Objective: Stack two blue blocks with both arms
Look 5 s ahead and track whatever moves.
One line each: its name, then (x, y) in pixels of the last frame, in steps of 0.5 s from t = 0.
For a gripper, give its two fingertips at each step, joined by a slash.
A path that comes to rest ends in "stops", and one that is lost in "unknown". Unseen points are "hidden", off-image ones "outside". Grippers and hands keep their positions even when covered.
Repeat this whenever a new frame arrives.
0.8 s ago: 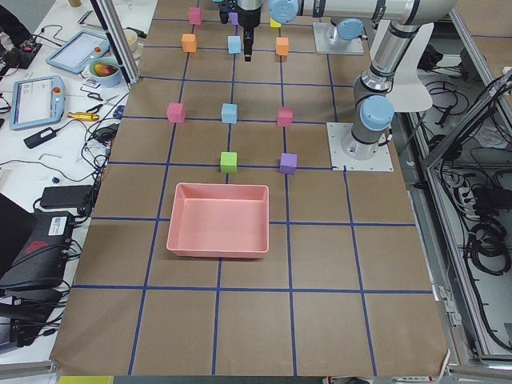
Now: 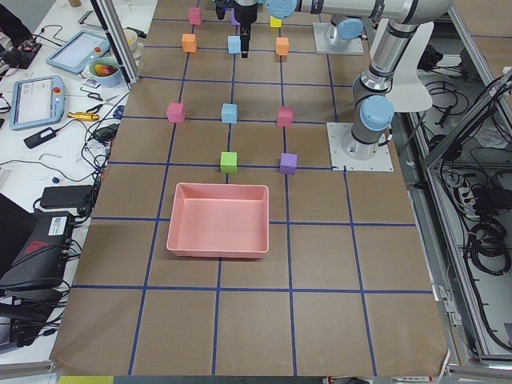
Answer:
left gripper: (238, 31)/(238, 25) (236, 33)/(236, 27) (234, 35)/(234, 28) (232, 37)/(232, 30) (234, 43)/(234, 37) (232, 47)/(233, 41) (228, 47)/(230, 41) (225, 50)/(229, 44) (227, 61)/(231, 55) (230, 71)/(233, 66) (232, 79)/(234, 73)
right gripper: (244, 58)/(245, 50) (245, 59)/(245, 51) (245, 60)/(246, 52) (246, 61)/(246, 54) (246, 61)/(246, 54) (245, 62)/(246, 54) (245, 62)/(245, 55) (243, 67)/(244, 59) (238, 85)/(238, 77) (233, 103)/(233, 94) (229, 119)/(228, 109)

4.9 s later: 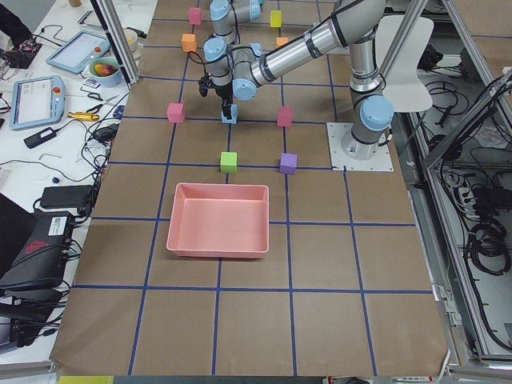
light blue block: (230, 114) (228, 112) (226, 110) (226, 84) (227, 67) (231, 67) stops
left gripper: (233, 81)/(235, 75) (226, 63)/(228, 57) (218, 46)/(220, 39) outside outside outside outside outside outside outside outside
right gripper: (229, 119)/(228, 110) (228, 117)/(226, 108) (226, 115)/(225, 107) (225, 89)/(226, 81) (226, 71)/(228, 63) (230, 71)/(231, 64) (230, 72)/(232, 64) (230, 72)/(232, 64) (232, 66)/(234, 58) (234, 58)/(235, 50) (235, 50)/(237, 42)

